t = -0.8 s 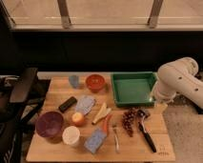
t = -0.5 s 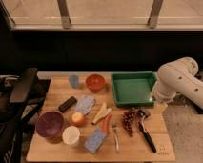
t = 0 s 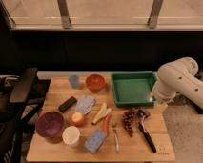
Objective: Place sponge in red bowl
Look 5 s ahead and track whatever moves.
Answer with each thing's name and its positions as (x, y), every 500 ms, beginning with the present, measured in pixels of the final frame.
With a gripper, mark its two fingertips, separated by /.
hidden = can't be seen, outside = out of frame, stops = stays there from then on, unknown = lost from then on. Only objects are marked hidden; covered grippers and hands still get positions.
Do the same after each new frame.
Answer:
robot's right gripper: (155, 115)/(151, 96) (155, 115)/(151, 96) (155, 115)/(151, 96) (155, 115)/(150, 96) (145, 112)/(135, 94) (129, 113)/(116, 96) (128, 114)/(115, 97) (118, 126)/(104, 110) (109, 139)/(94, 123) (106, 145)/(92, 129) (105, 147)/(90, 132)

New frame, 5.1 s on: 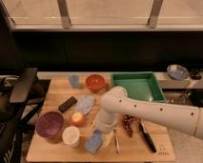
blue sponge: (95, 141) (98, 127) (101, 112) (104, 98) (103, 90) (103, 83) (99, 79) (94, 79) (91, 78) (93, 77) (94, 77)
robot's right gripper: (104, 147)/(90, 133) (99, 141)/(95, 137) (104, 123)/(103, 122) (108, 99)/(107, 98) (107, 94)/(107, 93) (109, 85)/(109, 84) (105, 75)/(104, 74) (99, 76)/(99, 75) (93, 77)/(92, 76) (98, 80)/(95, 72) (100, 84)/(94, 70)

